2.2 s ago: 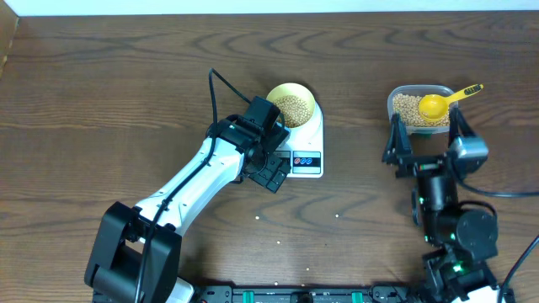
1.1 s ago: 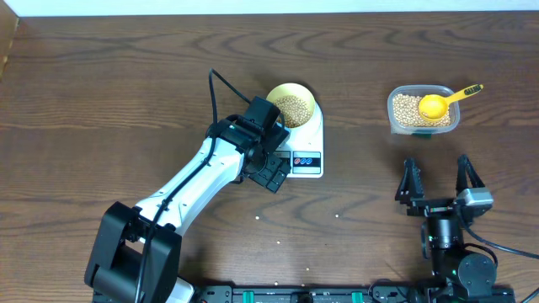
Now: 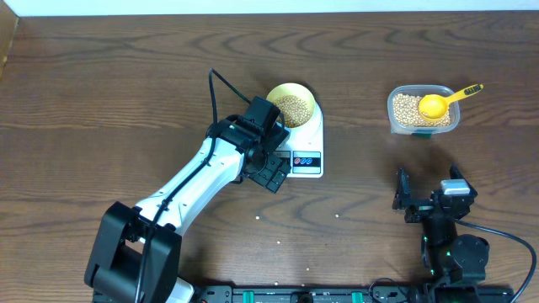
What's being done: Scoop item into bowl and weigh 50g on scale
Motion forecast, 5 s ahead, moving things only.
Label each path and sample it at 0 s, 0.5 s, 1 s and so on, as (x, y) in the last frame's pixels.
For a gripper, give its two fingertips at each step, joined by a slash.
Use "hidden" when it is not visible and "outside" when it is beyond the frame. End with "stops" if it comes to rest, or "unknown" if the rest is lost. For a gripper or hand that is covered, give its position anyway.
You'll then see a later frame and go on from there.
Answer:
robot's left gripper: (249, 159)/(280, 180) (249, 159)/(280, 180) (249, 159)/(280, 180) (249, 159)/(280, 180) (249, 159)/(280, 180) (249, 159)/(280, 180) (249, 159)/(280, 180) (242, 160)/(274, 180) (209, 197)/(243, 211) (170, 179)/(211, 185) (139, 191)/(186, 190)

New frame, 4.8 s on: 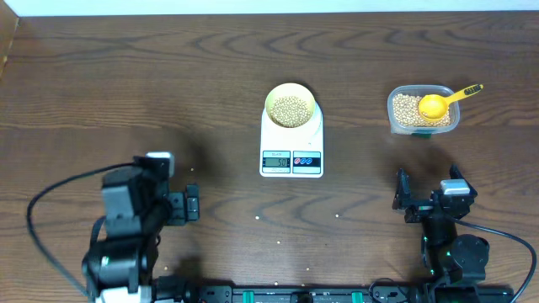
robot's left gripper: (147, 183)/(192, 185) (143, 203)/(189, 203) (114, 185)/(166, 178) (101, 165)/(156, 157) (120, 162)/(171, 157) (137, 173)/(181, 168) stops

